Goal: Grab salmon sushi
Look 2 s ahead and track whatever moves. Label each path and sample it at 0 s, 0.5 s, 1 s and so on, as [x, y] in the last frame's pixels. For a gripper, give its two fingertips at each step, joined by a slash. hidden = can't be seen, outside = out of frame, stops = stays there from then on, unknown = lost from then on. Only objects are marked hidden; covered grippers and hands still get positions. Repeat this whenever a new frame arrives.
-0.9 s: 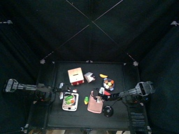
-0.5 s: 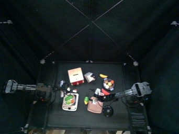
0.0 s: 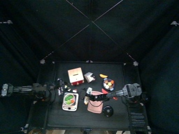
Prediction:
robot's right gripper: [80, 97]/[82, 90] [74, 95]/[77, 89] [73, 94]/[75, 88] stops

